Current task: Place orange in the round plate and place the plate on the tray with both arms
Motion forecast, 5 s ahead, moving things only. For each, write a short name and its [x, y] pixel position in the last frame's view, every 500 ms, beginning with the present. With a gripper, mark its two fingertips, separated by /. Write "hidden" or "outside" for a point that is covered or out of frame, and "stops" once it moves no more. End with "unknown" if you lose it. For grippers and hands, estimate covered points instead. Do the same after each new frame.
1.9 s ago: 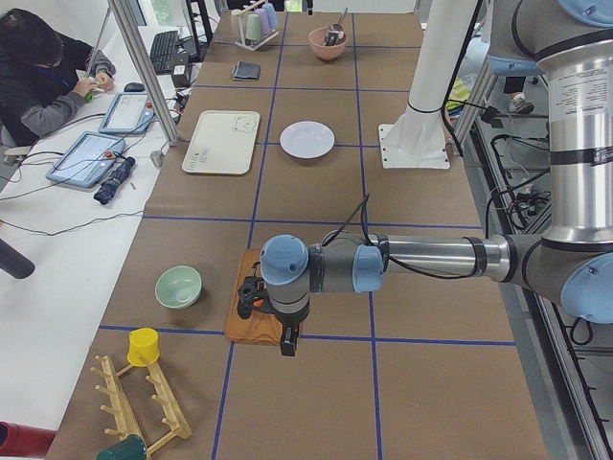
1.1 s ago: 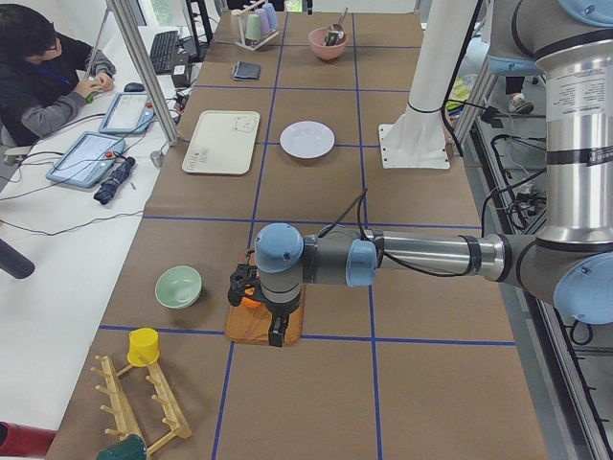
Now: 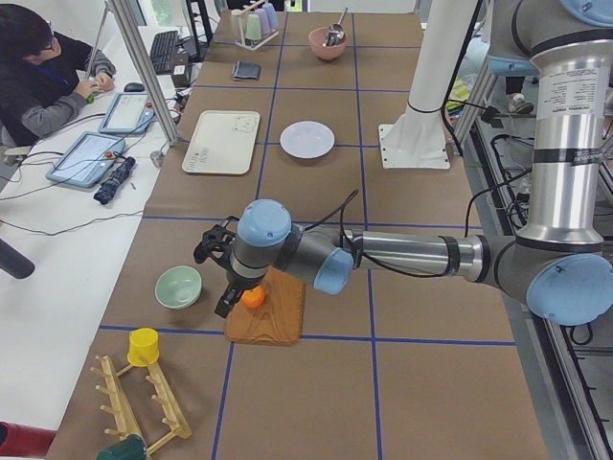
orange: [252, 295] [252, 295] [252, 295] [252, 295] [252, 295] [252, 295] [252, 291] [250, 272] [265, 223] [283, 168] [297, 134]
robot's left gripper: [225, 311]/[245, 282] [216, 296]/[238, 269] [225, 290]/[242, 263] [235, 292]/[248, 267] [240, 300]/[252, 275] [244, 306]/[256, 282] [248, 310]/[259, 288] [247, 288]/[258, 270] [243, 223]/[250, 205] [270, 163]/[273, 149] [304, 144]/[304, 132]
robot's right gripper: [294, 10]/[290, 1] [284, 12]/[282, 4] [279, 43]/[280, 33] [284, 59]/[286, 51] [286, 60]/[289, 53] [287, 60]/[289, 53] [287, 60]/[289, 53] [287, 61]/[289, 53] [287, 62]/[289, 55] [287, 64]/[290, 58] [288, 66]/[291, 60]

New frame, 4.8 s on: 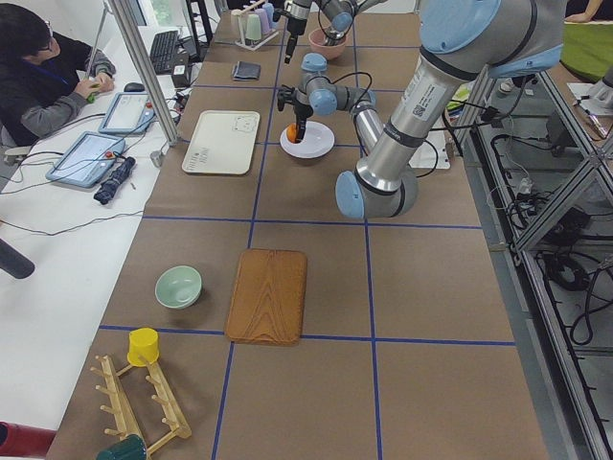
orange: [294, 133] [302, 136] [309, 138] stops
robot's left gripper: [295, 144]/[296, 132] [311, 146]/[311, 135] [311, 145]/[311, 132] [298, 136]/[301, 120] [264, 166]/[274, 150] [225, 227]/[244, 208] [211, 335]/[233, 303] [237, 366]/[253, 328] [240, 366]/[257, 328] [243, 369]/[259, 331] [247, 373]/[264, 335]
robot's right gripper: [288, 65]/[291, 59] [289, 67]/[292, 61] [290, 68]/[292, 62] [289, 68]/[292, 64] [291, 79]/[298, 79] [299, 91]/[309, 96] [306, 95]/[316, 101] [319, 102]/[327, 108] [325, 120]/[332, 124] [323, 124]/[330, 128] [321, 129]/[326, 131]

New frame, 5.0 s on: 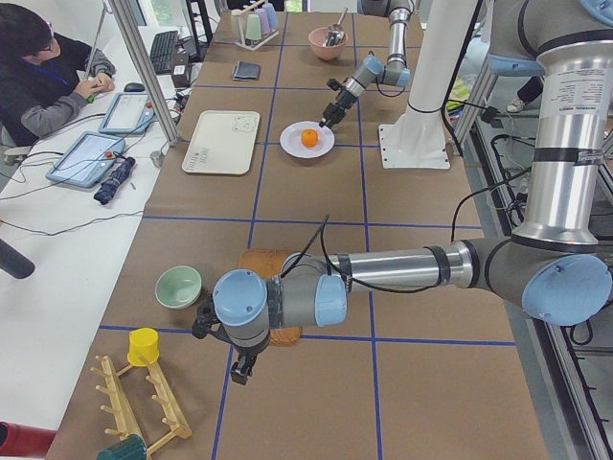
orange: [309, 138] [309, 139] [307, 138] [304, 136] [291, 133] [264, 131] [237, 129] [218, 130] [211, 136] stops
white round plate: [307, 140] [307, 140] [306, 139] [303, 137] [292, 134] [268, 130] [244, 126] [225, 126] [216, 133] [218, 135] [220, 136]
robot's right gripper: [321, 128]/[326, 131] [320, 131]/[325, 133] [319, 133]/[321, 133] [316, 127]/[317, 128] [309, 116]/[310, 117] [291, 107]/[291, 108] [263, 113]/[264, 114] [241, 120]/[241, 120] [236, 126]/[237, 127] [238, 126]/[245, 132] [260, 122]/[272, 127]

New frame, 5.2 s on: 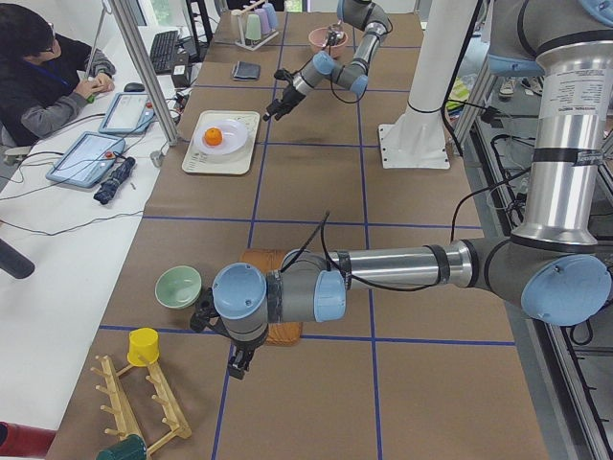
robot's left gripper: [244, 367]/[261, 330] [246, 366]/[263, 329] [244, 350]/[257, 312] [245, 328]/[257, 293] [247, 326]/[259, 291] [255, 331]/[266, 296] [263, 331]/[274, 296] stops
robot's right gripper: [266, 120]/[276, 119] [270, 95]/[275, 86] [272, 50]/[271, 40] [289, 18]/[285, 10] [314, 4]/outside [320, 3]/outside [324, 5]/outside stops

